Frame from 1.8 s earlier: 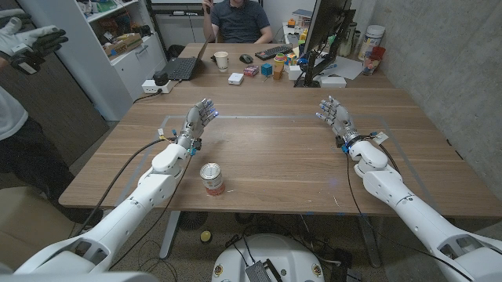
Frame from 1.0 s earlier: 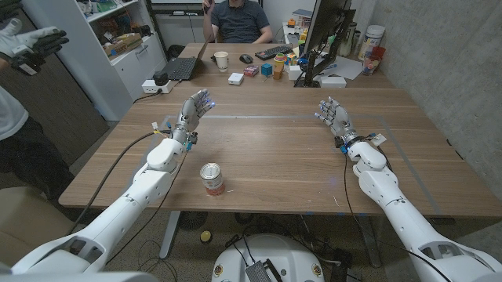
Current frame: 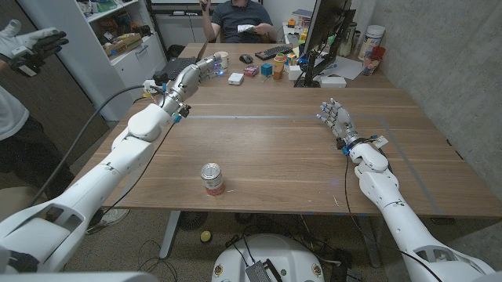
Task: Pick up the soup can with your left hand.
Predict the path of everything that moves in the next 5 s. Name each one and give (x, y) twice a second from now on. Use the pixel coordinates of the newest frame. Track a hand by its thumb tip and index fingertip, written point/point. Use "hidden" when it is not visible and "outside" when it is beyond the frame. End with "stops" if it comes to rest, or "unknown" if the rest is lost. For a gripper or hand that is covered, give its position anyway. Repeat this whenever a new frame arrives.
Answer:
left robot hand: (212, 61)/(219, 56) (223, 56)/(235, 48) (235, 51)/(250, 40) (243, 53)/(262, 42) (243, 64)/(267, 53) (239, 76)/(265, 66) (234, 89)/(261, 79) (230, 99)/(256, 88) (226, 107)/(253, 99) (222, 118)/(250, 111) (215, 133)/(248, 125)
gloved human hand on the right: (16, 20)/(56, 30) (16, 19)/(56, 29) (16, 18)/(56, 28) (16, 19)/(55, 28) (15, 21)/(54, 30) (12, 23)/(50, 32) (8, 23)/(45, 32) outside outside outside outside
bare human hand on the left: (209, 2)/(206, 0) (213, 4)/(210, 2) (216, 6)/(214, 4) (219, 8)/(216, 5) (218, 7)/(216, 4) (217, 6)/(215, 4) (216, 5)/(214, 3) (215, 3)/(213, 1) stops
bare human hand on the right: (253, 27)/(253, 31) (255, 32)/(254, 36) (257, 38)/(255, 41) (257, 41)/(255, 43) (254, 41)/(250, 43) stops

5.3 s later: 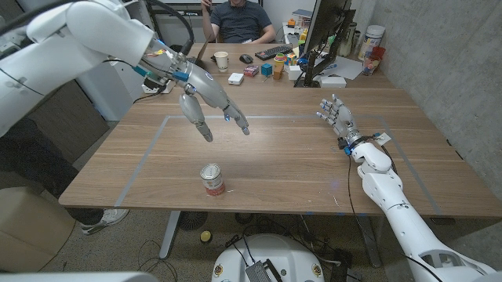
left robot hand: (211, 141)/(248, 134) (211, 150)/(246, 146) (207, 161)/(242, 159) (198, 168)/(231, 166) (193, 168)/(224, 164) (194, 172)/(225, 167) (196, 176)/(225, 170) (197, 181)/(226, 174) (199, 185)/(227, 177) (200, 187)/(227, 180) (199, 188)/(225, 181)
gloved human hand on the right: outside (3, 30)/(42, 23) (3, 28)/(43, 21) (5, 27)/(42, 20) (3, 21)/(33, 14) (3, 21)/(31, 14) (3, 20)/(29, 14) stops

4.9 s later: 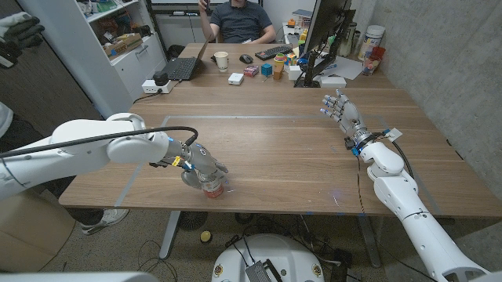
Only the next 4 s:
red and white soup can: (210, 182) (207, 179) (208, 175) (209, 169) (210, 156) (210, 144) (208, 132) (206, 124) (206, 119)
left robot hand: (200, 188)/(226, 182) (197, 186)/(221, 180) (197, 182)/(220, 178) (198, 177)/(221, 172) (199, 165)/(223, 158) (199, 153)/(223, 145) (197, 141)/(221, 132) (196, 134)/(220, 124) (195, 130)/(220, 120)
gloved human hand on the right: (2, 19)/(26, 13) (2, 18)/(27, 12) (2, 18)/(28, 12) (2, 19)/(31, 13) (2, 21)/(32, 14) (3, 22)/(34, 14) (3, 21)/(35, 13) stops

